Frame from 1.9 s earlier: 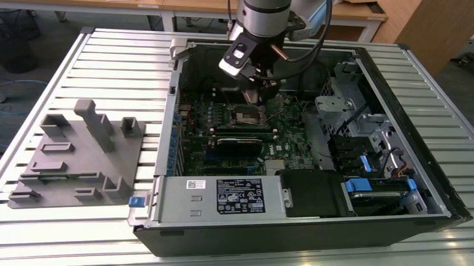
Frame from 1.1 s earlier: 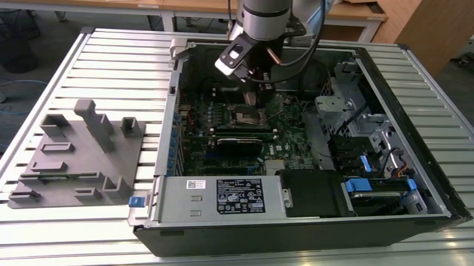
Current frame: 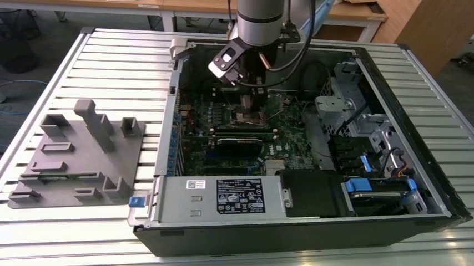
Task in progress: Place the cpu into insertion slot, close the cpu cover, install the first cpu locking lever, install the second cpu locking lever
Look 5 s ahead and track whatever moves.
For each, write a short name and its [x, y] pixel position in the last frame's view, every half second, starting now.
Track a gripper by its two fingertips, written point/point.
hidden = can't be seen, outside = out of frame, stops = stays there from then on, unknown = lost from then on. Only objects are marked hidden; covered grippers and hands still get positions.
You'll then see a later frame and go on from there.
gripper: [254, 117]/[252, 104] [253, 120]/[251, 106] [253, 121]/[251, 107] [253, 121]/[251, 108] [252, 123]/[250, 109] [251, 124]/[249, 111] [251, 126]/[249, 112] stops

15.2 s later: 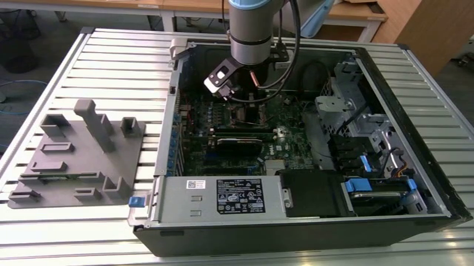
gripper: [249, 130]/[247, 113] [250, 127]/[248, 110] [251, 124]/[248, 107] [251, 123]/[248, 106] [251, 123]/[248, 106] [251, 122]/[249, 108] [250, 120]/[249, 112] [250, 117]/[249, 114] stops

